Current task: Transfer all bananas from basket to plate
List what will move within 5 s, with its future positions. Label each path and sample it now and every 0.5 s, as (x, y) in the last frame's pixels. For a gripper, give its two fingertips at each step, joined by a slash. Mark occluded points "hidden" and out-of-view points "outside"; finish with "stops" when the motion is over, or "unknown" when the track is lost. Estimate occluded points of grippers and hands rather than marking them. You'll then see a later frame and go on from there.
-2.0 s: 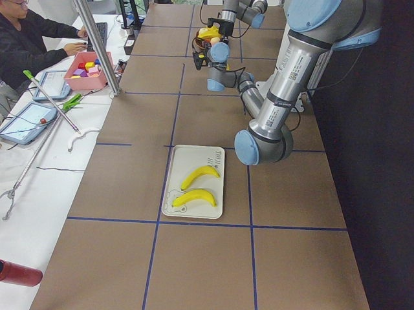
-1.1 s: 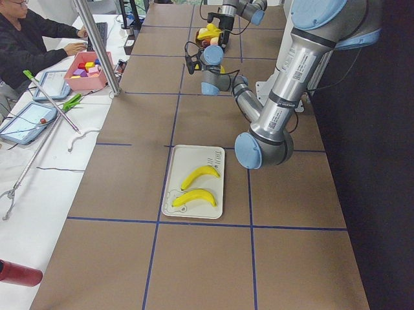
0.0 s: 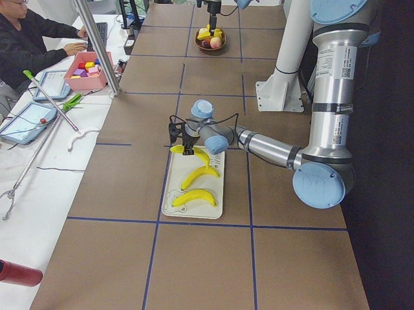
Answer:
yellow banana: (210, 34) (210, 34) (210, 34) (210, 34) (210, 34) (210, 34) (210, 33) (210, 30) (210, 23) (205, 42) (204, 54)
robot's left gripper: (184, 154)/(183, 148) (186, 160)/(183, 144) (186, 158)/(184, 142) (188, 156)/(185, 140) (187, 155)/(185, 139) (187, 153)/(185, 137) (187, 152)/(184, 137) (187, 152)/(184, 136) (186, 150)/(184, 134) (184, 125)/(181, 109) (192, 87)/(185, 72)
robot's right gripper: (211, 35)/(210, 32) (211, 33)/(209, 29) (212, 32)/(210, 26) (217, 29)/(214, 23) (212, 32)/(212, 26) (211, 34)/(212, 28) (211, 35)/(212, 32) (212, 30)/(212, 27) (212, 20)/(212, 18) (205, 40)/(204, 38) (206, 56)/(206, 56)

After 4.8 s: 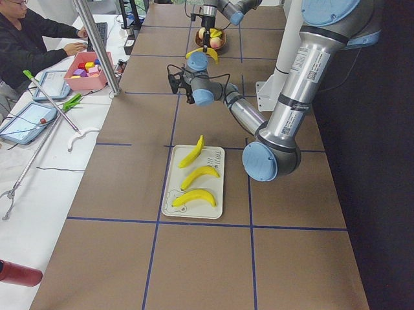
yellow banana: (202, 52) (207, 57) (210, 61) (210, 61) (210, 61) (206, 83) (200, 111) (197, 138) (202, 158) (203, 160) (205, 163)
robot's left gripper: (188, 101)/(183, 86) (199, 74)/(191, 59) (203, 69)/(195, 54) (203, 67)/(197, 57) (202, 65)/(199, 60) (196, 69)/(194, 64) (186, 106)/(184, 101) (188, 141)/(185, 135) (190, 151)/(185, 142) (188, 154)/(182, 138) (179, 165)/(177, 149)
robot's right gripper: (204, 51)/(204, 50) (209, 59)/(208, 60) (211, 60)/(210, 61) (211, 60)/(210, 61) (211, 59)/(210, 60) (213, 49)/(211, 52) (202, 29)/(202, 31) (200, 25)/(200, 25) (199, 25)/(199, 24) (198, 22)/(197, 19) (197, 15)/(194, 9)

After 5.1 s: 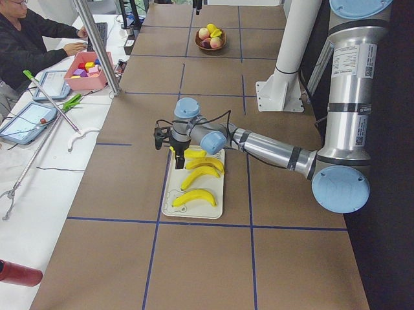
robot's left gripper: (178, 168)/(176, 151) (169, 198)/(173, 177) (180, 227)/(185, 203) (189, 231)/(190, 206) (189, 230)/(189, 206) (189, 231)/(189, 206) (189, 231)/(189, 207) (189, 231)/(189, 207) (189, 231)/(189, 207) (188, 232)/(189, 207) (188, 235)/(189, 210)
robot's right gripper: (197, 13)/(194, 7) (200, 2)/outside outside (207, 0)/outside outside outside stops

